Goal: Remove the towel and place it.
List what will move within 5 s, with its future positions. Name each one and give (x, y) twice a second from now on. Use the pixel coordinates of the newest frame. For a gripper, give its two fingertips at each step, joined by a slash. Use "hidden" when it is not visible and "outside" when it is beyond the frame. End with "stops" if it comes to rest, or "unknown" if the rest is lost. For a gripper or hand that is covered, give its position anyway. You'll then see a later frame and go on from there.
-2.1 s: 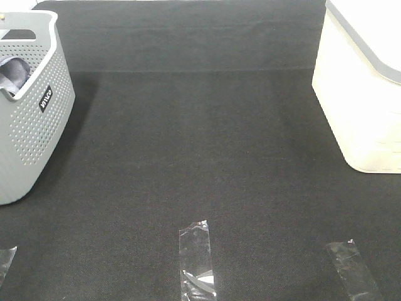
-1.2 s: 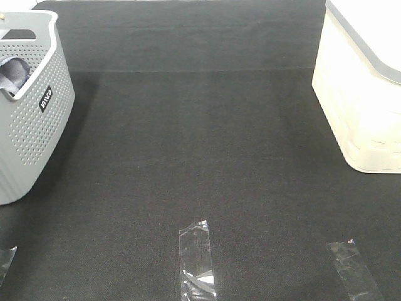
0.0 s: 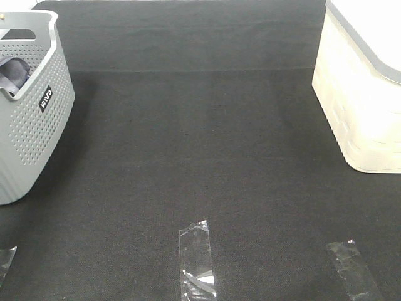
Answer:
grey towel: (13, 74) (13, 74) (13, 74) (13, 74) (13, 74) (13, 73) (13, 61) (14, 50) (11, 43) (49, 37) (114, 52)

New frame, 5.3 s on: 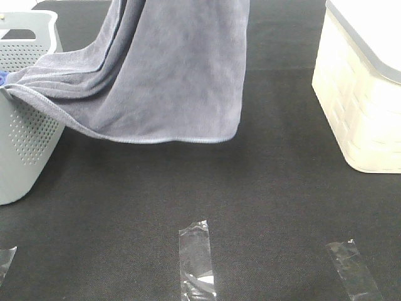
grey towel: (157, 78) (154, 80) (155, 80) (155, 80) (156, 80) (157, 81) (157, 82) (157, 82) (167, 71) (190, 69) (199, 74)
right gripper: outside (333, 99)/(376, 72) (283, 104)/(309, 80) (236, 128)/(252, 105) (217, 136)/(233, 115) (215, 131)/(227, 117) (217, 126)/(220, 123) (227, 113)/(230, 110) (260, 83)/(262, 80) (296, 53)/(298, 50) outside

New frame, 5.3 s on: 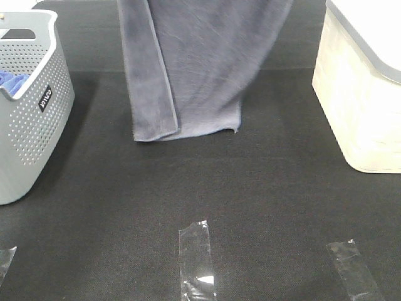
grey towel: (196, 63) (223, 63) (203, 61) (222, 36) (232, 46) (235, 58) (241, 72) (251, 113) (229, 160) (207, 196) (206, 215)
left gripper: outside outside outside outside outside outside (126, 21)/(130, 21) (124, 79)/(129, 79) (86, 175)/(92, 175) (51, 260)/(58, 260) outside
right gripper: outside outside outside outside outside outside outside (355, 114)/(359, 114) (379, 197)/(384, 199) (391, 241)/(396, 243) outside

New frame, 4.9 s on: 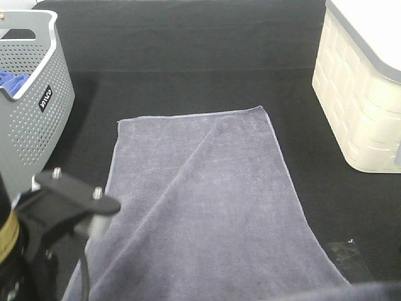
grey towel: (204, 214) (212, 217) stops
left gripper: outside outside outside outside outside (53, 172)/(145, 202) (81, 124)/(145, 138) (102, 94)/(149, 97) (111, 94)/(155, 94) (119, 102)/(160, 100) (126, 110)/(166, 106)
right gripper: outside outside outside outside outside (335, 139)/(377, 149) (310, 102)/(348, 104) (272, 78)/(301, 74) (260, 86)/(280, 81) (260, 102)/(273, 99) (260, 118)/(266, 117)

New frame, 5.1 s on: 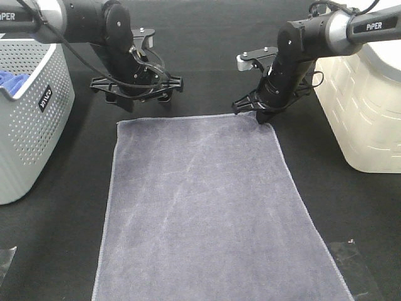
grey towel: (213, 218) (213, 218) (213, 218) (212, 217) (213, 212) (214, 199) (216, 183) (212, 182) (211, 186) (210, 192) (210, 188)
left gripper: (128, 112)/(167, 108) (125, 117)/(154, 115) (121, 122)/(140, 122) (118, 126)/(128, 128) (127, 115)/(132, 115) (131, 85)/(135, 85) (132, 61)/(136, 61) (135, 52)/(140, 52) (139, 53)/(144, 53) (141, 60)/(146, 60) (140, 48)/(145, 48)
right gripper: (260, 123)/(264, 122) (260, 123)/(264, 122) (260, 123)/(264, 123) (261, 123)/(265, 122) (267, 111)/(270, 110) (272, 81)/(275, 80) (273, 48)/(277, 48) (263, 49)/(267, 49) (257, 53)/(261, 53) (254, 59)/(258, 59) (254, 48)/(259, 48)

